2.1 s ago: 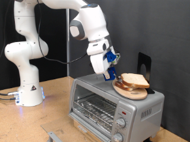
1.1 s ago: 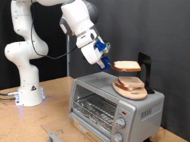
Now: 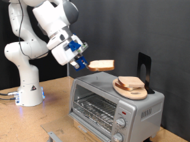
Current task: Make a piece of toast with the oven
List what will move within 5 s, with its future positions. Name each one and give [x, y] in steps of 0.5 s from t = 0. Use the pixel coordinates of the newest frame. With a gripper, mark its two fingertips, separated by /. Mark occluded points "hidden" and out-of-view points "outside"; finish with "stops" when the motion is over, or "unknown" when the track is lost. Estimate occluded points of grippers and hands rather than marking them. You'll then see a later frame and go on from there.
slice of white bread: [101, 65] [90, 68] [88, 69] [77, 83] [71, 99] [71, 108] [76, 107] [84, 107] [94, 106] [100, 105] [102, 105]
spatula with blue grip block: [83, 64] [72, 66] [70, 67] [59, 80] [53, 94] [53, 102] [56, 102] [64, 102] [74, 100] [76, 98] [68, 97]
gripper: [79, 67]/[83, 63] [67, 69]/[72, 65] [65, 71]/[69, 67] [54, 83]/[58, 79] [47, 98]/[52, 94] [47, 106]/[52, 101] [51, 105]/[54, 101] [62, 107]/[63, 103] [74, 103]/[73, 99] [75, 99]/[75, 96] [67, 97]/[67, 93]

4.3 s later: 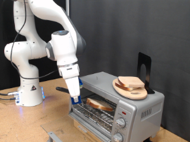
slice of white bread: [100, 105] [101, 105] [103, 105] stops
spatula with blue grip block: [79, 99] [71, 98] [64, 96] [56, 95] [62, 86] [67, 76] [75, 71] [86, 71] [95, 72] [96, 74] [96, 75]
gripper: [76, 101]/[75, 98] [72, 97]/[71, 94] [60, 98]/[61, 94] [52, 98]/[55, 94] [58, 86]/[60, 82] [60, 76]/[62, 73] [75, 73]/[76, 70] [89, 71]/[88, 68] [92, 75]/[92, 72] [95, 77]/[95, 74] [97, 77]/[96, 71]

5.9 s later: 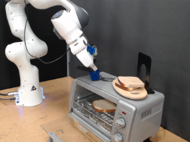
gripper: [96, 69]/[95, 63] [82, 69]/[82, 62] [74, 70]/[76, 60] [64, 72]/[70, 58] [55, 76]/[64, 61] [47, 82]/[57, 66] [39, 93]/[50, 78] [29, 110]/[42, 95] [30, 125]/[42, 110] [41, 127]/[51, 111] [43, 126]/[53, 111]

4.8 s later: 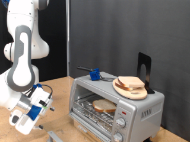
glass oven door with gray handle: [73, 134] [77, 125] [81, 117] [85, 112] [91, 109] [93, 108] stops
gripper: [43, 126]/[53, 111] [48, 121]/[56, 105] [59, 104]/[63, 87] [68, 91]/[70, 74] [79, 82]/[82, 66] [76, 80]/[80, 64] [66, 83]/[72, 67] [61, 85]/[68, 68] [63, 91]/[70, 74] [65, 101]/[75, 83] [69, 107]/[79, 89]

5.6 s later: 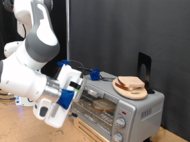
gripper: [76, 114]/[86, 94] [81, 120]/[91, 99] [96, 133]/[105, 109] outside/[108, 129] outside/[102, 129] outside/[106, 136] outside/[112, 133] outside/[117, 131] outside/[117, 133] [115, 139]/[116, 137] [115, 140]/[116, 137]

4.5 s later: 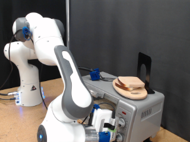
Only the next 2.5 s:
gripper: [115, 139]/[116, 137] [115, 140]/[116, 137] [115, 140]/[115, 137] [116, 140]/[115, 137] [116, 140]/[115, 137] outside/[112, 130]

